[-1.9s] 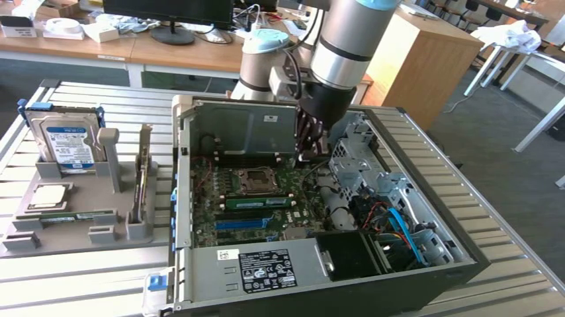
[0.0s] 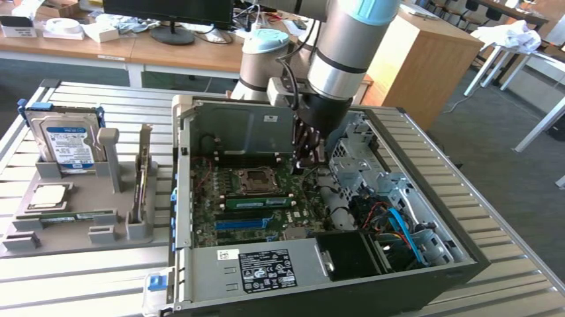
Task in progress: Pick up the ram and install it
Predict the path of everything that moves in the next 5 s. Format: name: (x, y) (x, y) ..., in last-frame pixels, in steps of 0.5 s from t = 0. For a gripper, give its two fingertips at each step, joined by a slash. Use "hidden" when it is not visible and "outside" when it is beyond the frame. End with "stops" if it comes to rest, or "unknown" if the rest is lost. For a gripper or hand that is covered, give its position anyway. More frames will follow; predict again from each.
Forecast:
gripper: (295, 173)/(295, 173) (295, 175)/(295, 175) (295, 176)/(295, 176) (294, 178)/(294, 178) (294, 180)/(294, 180) (293, 182)/(293, 182) (292, 185)/(292, 185) (291, 187)/(291, 187) (291, 189)/(291, 189) stops

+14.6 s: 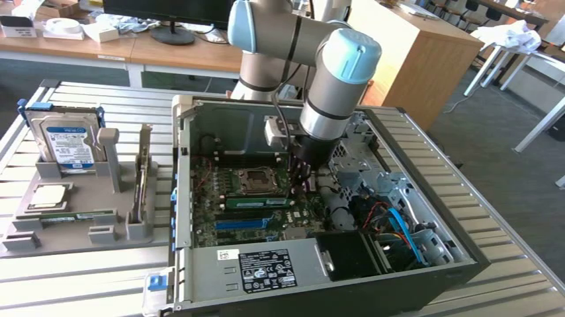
gripper: (291, 198)/(291, 198) (291, 198)/(291, 198) (292, 195)/(292, 195) (292, 193)/(292, 193) (292, 193)/(292, 193) (289, 193)/(289, 193) (282, 193)/(282, 193) (275, 193)/(275, 193) (269, 193)/(269, 193) (262, 193)/(263, 193) (256, 193)/(256, 194)

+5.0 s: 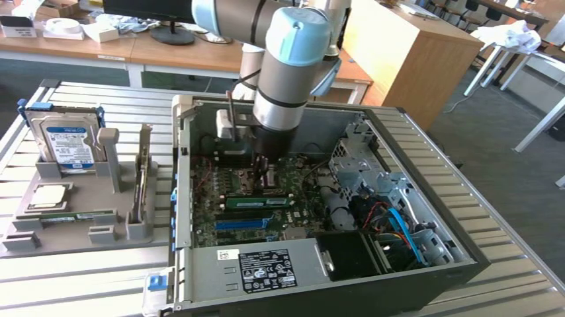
gripper: (256, 193)/(256, 194) (253, 194)/(253, 194) (250, 194)/(250, 194) (246, 194)/(246, 194) stops

